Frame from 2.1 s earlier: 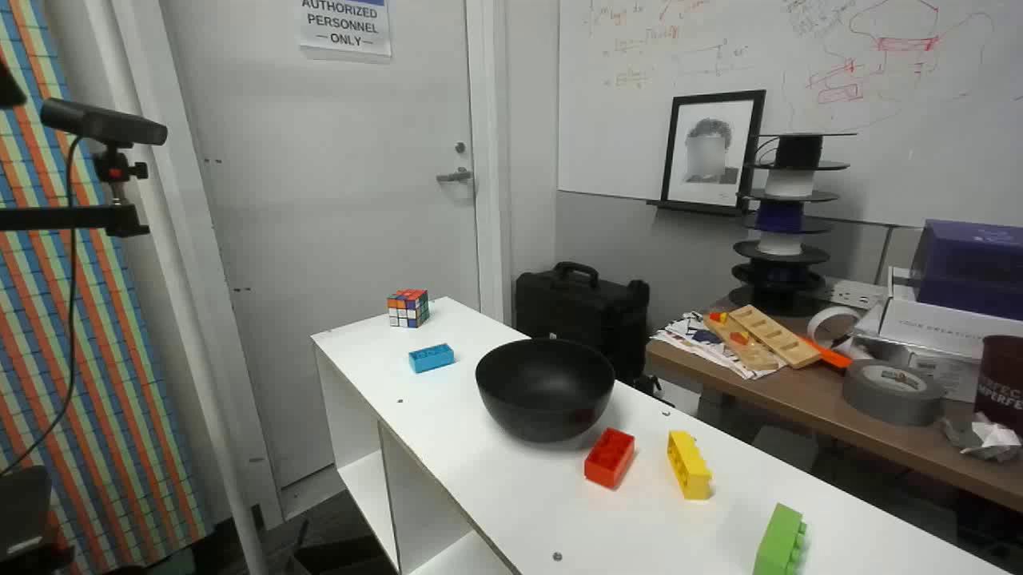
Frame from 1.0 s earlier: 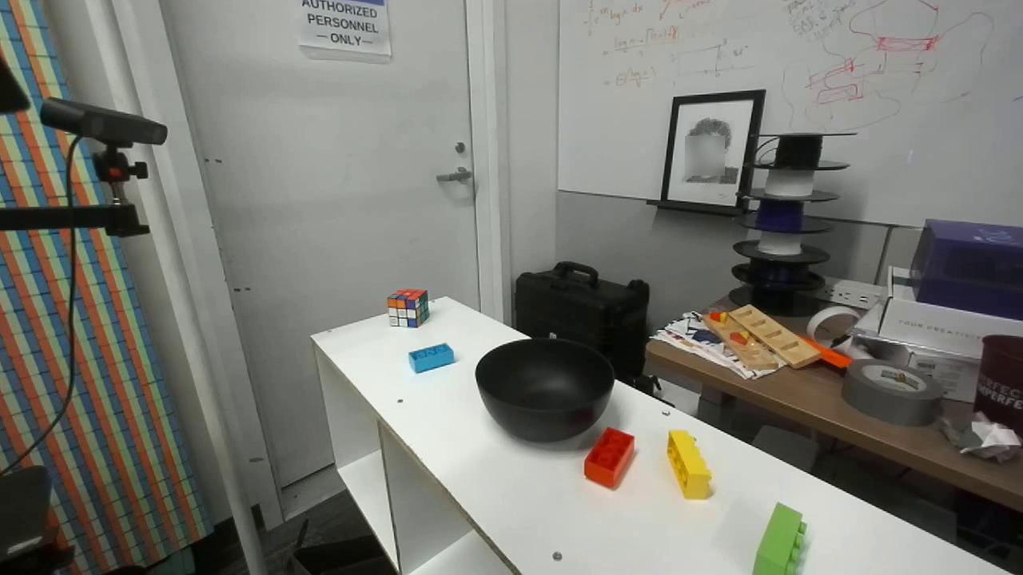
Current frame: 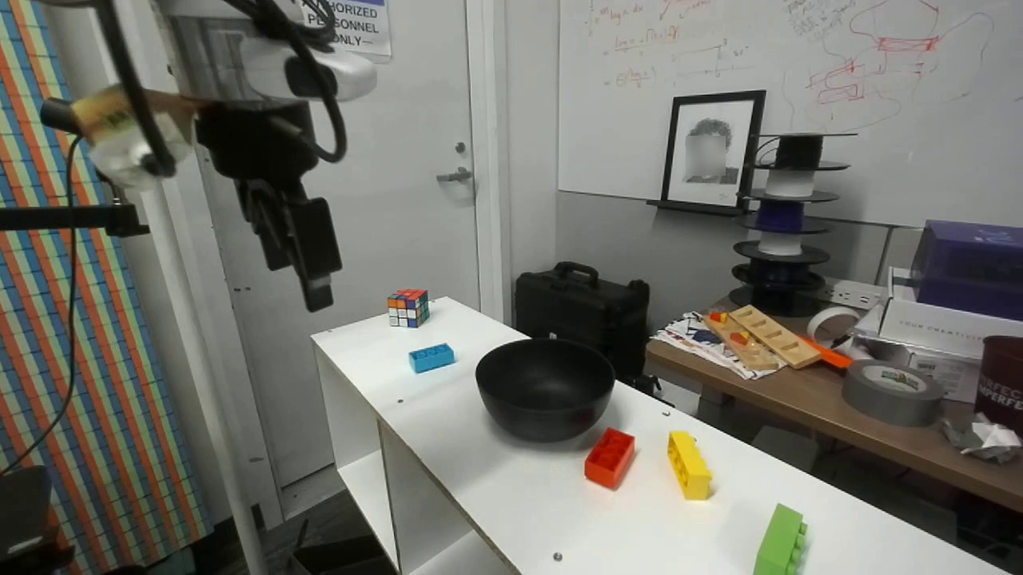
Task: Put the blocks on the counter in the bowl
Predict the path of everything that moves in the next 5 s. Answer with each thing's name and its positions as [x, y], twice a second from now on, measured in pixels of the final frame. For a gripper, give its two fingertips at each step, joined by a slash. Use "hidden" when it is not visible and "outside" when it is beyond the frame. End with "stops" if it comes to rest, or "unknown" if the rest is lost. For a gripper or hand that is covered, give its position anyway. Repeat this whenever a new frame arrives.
blue block: [432, 358] [432, 358] [432, 358] [421, 348] [422, 348] [425, 350] [435, 340] [487, 275] [543, 294] [554, 326] [546, 356]
gripper: [319, 306]/[281, 270] [421, 344]/[379, 318] [448, 352]/[409, 332] [432, 359]/[396, 342] [434, 354]/[410, 344] [433, 345]/[424, 341] [443, 343]/[435, 337] [495, 268]/[487, 261] [576, 292]/[566, 282] [555, 327]/[537, 306] [596, 300]/[552, 265]

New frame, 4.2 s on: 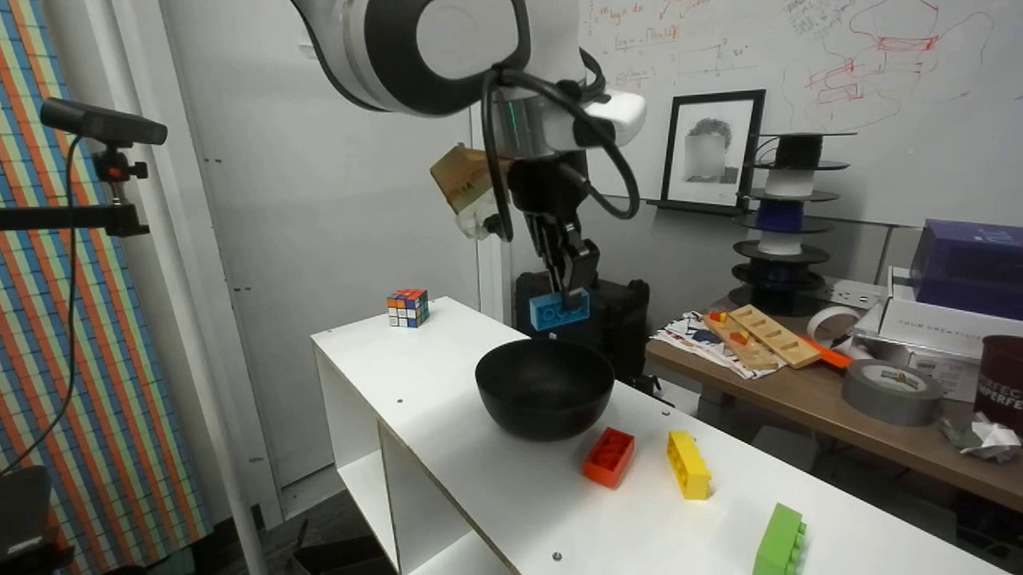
blue block: [559, 308] [551, 338] [542, 368] [534, 396] stops
gripper: [573, 309]/[563, 298] [559, 327]/[531, 298] [635, 289]/[587, 250] [790, 363]/[706, 291] [767, 361]/[689, 293] [802, 371]/[707, 306] [918, 446]/[779, 381] [900, 536]/[770, 465] outside/[759, 499] outside/[751, 545] outside/[762, 554]

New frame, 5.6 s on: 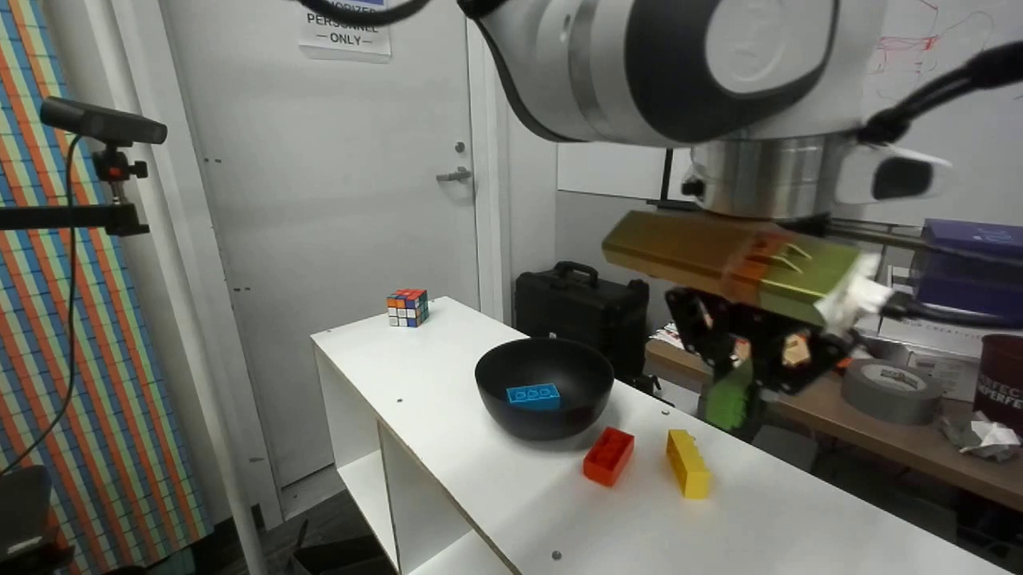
green block: [731, 395] [592, 365] [559, 398] [560, 405] stops
yellow block: [689, 465] [689, 465] [689, 465] [689, 465] [689, 465] [689, 465] [692, 465] [711, 460] [698, 410] [603, 314] [539, 295]
gripper: [764, 426]/[733, 412] [600, 369]/[580, 360] [575, 387]/[540, 375] [670, 344]/[589, 332] [770, 428]/[663, 411] [767, 481]/[665, 462] [755, 498]/[671, 481] [730, 493]/[701, 488] [717, 453]/[691, 451] [621, 334]/[599, 337] [544, 315]/[521, 315]

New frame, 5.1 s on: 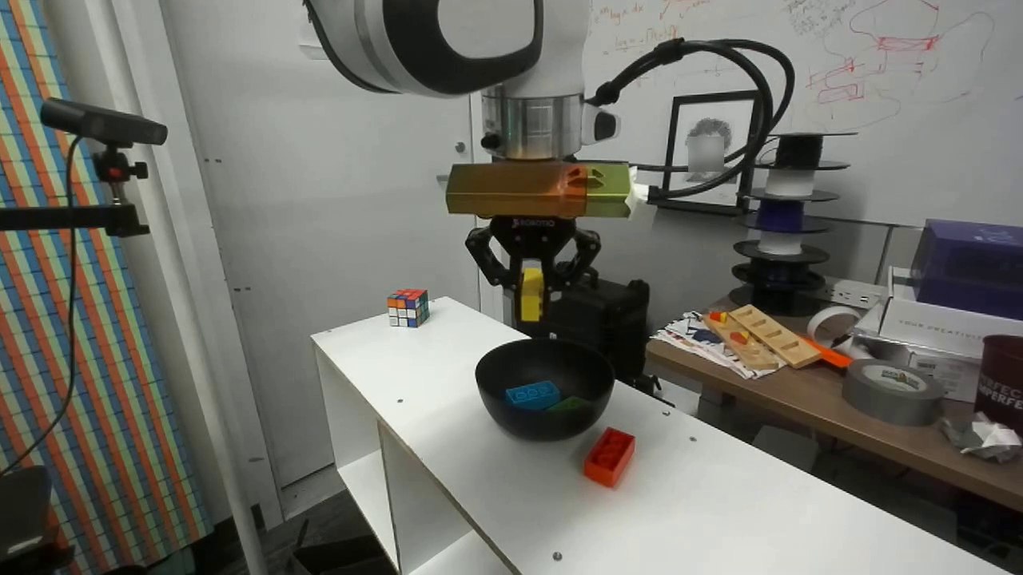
yellow block: [531, 294] [540, 396] [534, 398] [534, 398] [534, 398] [534, 398] [534, 398] [534, 397] [533, 394] stops
gripper: [545, 318]/[522, 317] [564, 367]/[521, 360] [592, 345]/[518, 332] [676, 302]/[595, 287] [808, 412]/[688, 368] [728, 526]/[625, 465] [664, 531]/[575, 483] [658, 494]/[572, 455] [659, 494]/[575, 456] [637, 490]/[577, 463] [624, 484]/[592, 472]

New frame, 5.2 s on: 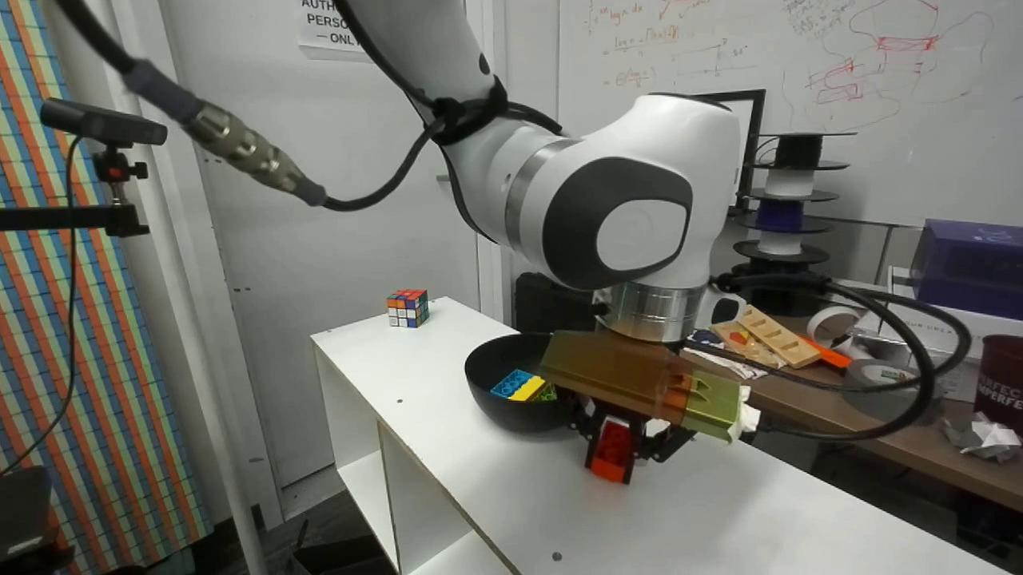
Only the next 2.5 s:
red block: [612, 452] [608, 388] [550, 308] [543, 354] [551, 387] [550, 387]
gripper: [625, 480]/[593, 468] [626, 414]/[595, 405] [567, 326]/[539, 323] [556, 373]/[524, 366] [542, 345]/[479, 330] [503, 266]/[434, 254]

